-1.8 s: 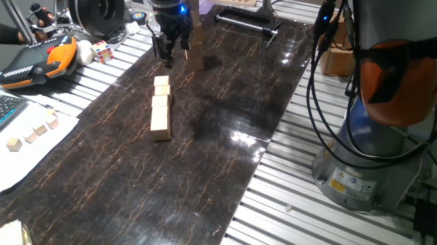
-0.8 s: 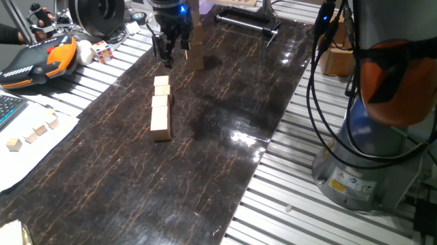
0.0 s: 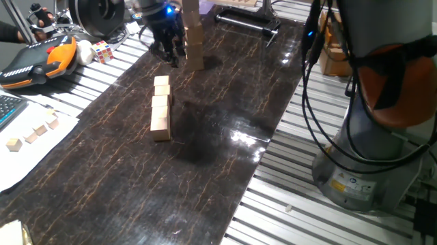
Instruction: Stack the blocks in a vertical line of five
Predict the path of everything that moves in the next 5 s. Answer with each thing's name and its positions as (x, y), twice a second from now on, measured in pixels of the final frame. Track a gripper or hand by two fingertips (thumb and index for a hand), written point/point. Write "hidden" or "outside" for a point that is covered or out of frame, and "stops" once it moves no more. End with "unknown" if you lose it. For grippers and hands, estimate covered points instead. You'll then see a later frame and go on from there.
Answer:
human hand: (42, 24)/(46, 35) (42, 24)/(45, 35) (40, 20)/(44, 30) (33, 4)/(42, 11) (32, 4)/(38, 13) (32, 4)/(34, 15) (33, 5)/(34, 17) (36, 7)/(37, 20) (36, 6)/(37, 19) (30, 2)/(33, 12) (32, 3)/(35, 15)
gripper: (176, 66)/(182, 54) (180, 61)/(180, 60) (180, 60)/(180, 60) (179, 61)/(179, 61) (179, 61)/(179, 61) (161, 73)/(170, 68) (150, 81)/(167, 74) (150, 81)/(170, 76) (151, 83)/(172, 80) (149, 83)/(173, 79) (147, 89)/(174, 85)

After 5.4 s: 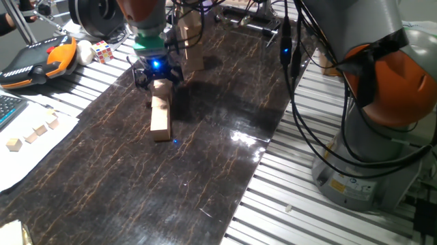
wooden block: (163, 95) (162, 94) (161, 93) (159, 80) (158, 76) stops
human hand: (35, 5)/(36, 18) (35, 5)/(36, 19) (33, 4)/(35, 17) (27, 1)/(30, 9) stops
gripper: (148, 92)/(174, 89) (151, 95)/(172, 92) (153, 94)/(169, 92) (151, 85)/(167, 81) (149, 76)/(165, 72) (149, 77)/(165, 72) stops

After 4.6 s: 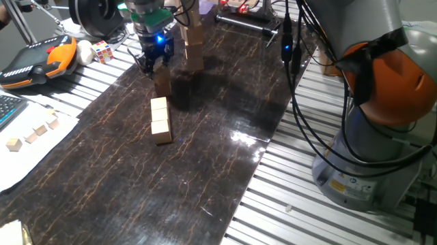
human hand: (28, 1)/(32, 7) (28, 1)/(32, 7) (28, 1)/(32, 7) (28, 1)/(32, 7) (28, 1)/(32, 7) (28, 1)/(33, 7) (26, 0)/(31, 5) (25, 1)/(29, 6) (27, 2)/(30, 11) (30, 4)/(32, 15) (32, 7)/(33, 19)
gripper: (152, 77)/(164, 69) (153, 77)/(164, 69) (153, 77)/(164, 69) (153, 77)/(164, 70) (152, 78)/(165, 70) (150, 78)/(166, 67) (149, 74)/(167, 62) (147, 74)/(168, 63) (146, 87)/(170, 78) (146, 96)/(171, 90) (147, 101)/(173, 96)

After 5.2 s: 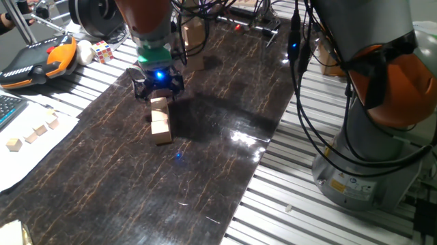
wooden block: (160, 108) (161, 108) (161, 107) (162, 106) (162, 104) (163, 97) (167, 76) (167, 71) (166, 69) (160, 61) (157, 59)
human hand: (33, 7)/(34, 21) (34, 9)/(34, 22) (35, 10)/(35, 23) (35, 9)/(34, 23) (34, 8)/(33, 21) (28, 3)/(29, 14) (21, 0)/(25, 3) (28, 1)/(32, 9) (28, 1)/(32, 8) (25, 0)/(30, 5) (25, 0)/(29, 4)
gripper: (147, 102)/(173, 98) (149, 106)/(174, 101) (151, 107)/(173, 102) (153, 108)/(172, 104) (154, 107)/(170, 103) (154, 97)/(170, 92) (157, 81)/(173, 75) (158, 73)/(174, 67) (158, 73)/(173, 67) (151, 62)/(167, 57) (147, 60)/(162, 55)

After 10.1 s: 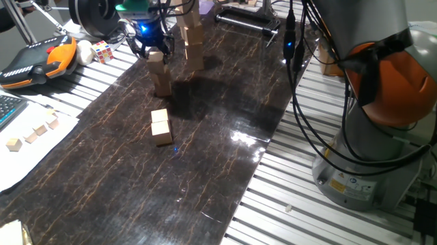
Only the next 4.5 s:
gripper: (149, 62)/(165, 62) (149, 62)/(165, 62) (149, 62)/(165, 62) (147, 61)/(166, 62) (144, 58)/(169, 58) (144, 52)/(171, 53) (145, 60)/(174, 59) (147, 74)/(175, 74) (149, 84)/(177, 82) (149, 85)/(177, 81)

